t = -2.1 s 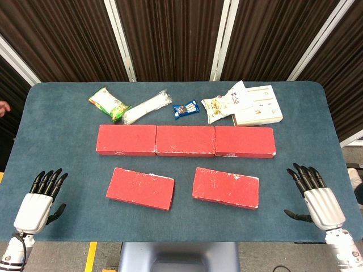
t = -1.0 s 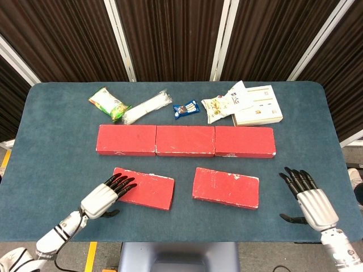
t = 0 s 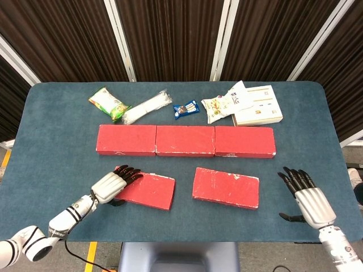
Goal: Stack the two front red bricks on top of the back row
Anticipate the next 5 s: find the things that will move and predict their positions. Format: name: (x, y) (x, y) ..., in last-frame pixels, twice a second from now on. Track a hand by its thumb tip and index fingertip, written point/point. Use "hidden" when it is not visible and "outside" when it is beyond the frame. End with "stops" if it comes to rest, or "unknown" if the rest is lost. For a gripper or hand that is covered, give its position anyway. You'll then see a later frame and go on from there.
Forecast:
red brick: (141, 188) (142, 188) (144, 187) (143, 171) (149, 147) (158, 134) stops
left robot hand: (125, 201)/(142, 176) (125, 199)/(143, 173) (127, 199)/(145, 171) (126, 186)/(141, 156) (134, 163)/(145, 132) (144, 150)/(154, 120) (147, 152)/(158, 122) (147, 152)/(158, 122) (146, 152)/(157, 123) (146, 152)/(157, 124) (137, 159)/(148, 130)
right robot hand: (279, 214)/(278, 173) (280, 213)/(280, 172) (279, 214)/(278, 173) (280, 215)/(278, 175) (283, 214)/(283, 173) (287, 213)/(288, 170) (288, 213)/(289, 170) (288, 212)/(290, 170) (289, 212)/(291, 169) (289, 212)/(291, 169) (283, 212)/(284, 170)

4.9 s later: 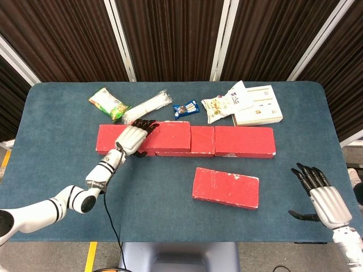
red brick: (226, 188) (226, 188) (225, 187) (224, 187) (224, 187) (223, 188) (221, 184) (223, 157) (234, 123) (232, 130) (228, 136)
left robot hand: (147, 153)/(159, 125) (98, 182)/(107, 152) (71, 190)/(74, 159) (64, 192)/(65, 160) (64, 192)/(65, 160) (63, 192)/(65, 160) (63, 193)/(65, 161) (62, 192)/(64, 161) (57, 189)/(58, 158) (56, 187)/(57, 156) (55, 186)/(56, 156)
right robot hand: (289, 211)/(292, 169) (259, 214)/(256, 173) (231, 207)/(225, 170) (217, 207)/(211, 170) (216, 205)/(211, 167) (215, 203)/(211, 167) (212, 199)/(208, 163) (217, 174)/(206, 138) (228, 140)/(215, 105) (226, 146)/(213, 113) (223, 151)/(210, 119)

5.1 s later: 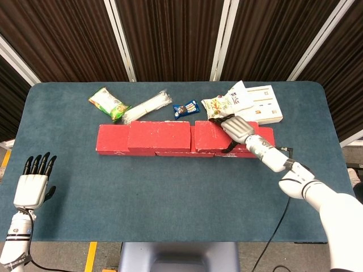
right robot hand: (222, 151)/(209, 120) (220, 151)/(207, 120) (219, 152)/(205, 120) (219, 151)/(206, 120) (219, 152)/(206, 120) (220, 152)/(206, 120) (220, 153)/(206, 121) (229, 146)/(218, 110) (265, 142)/(264, 118) (260, 145)/(261, 128) (255, 145)/(255, 130)

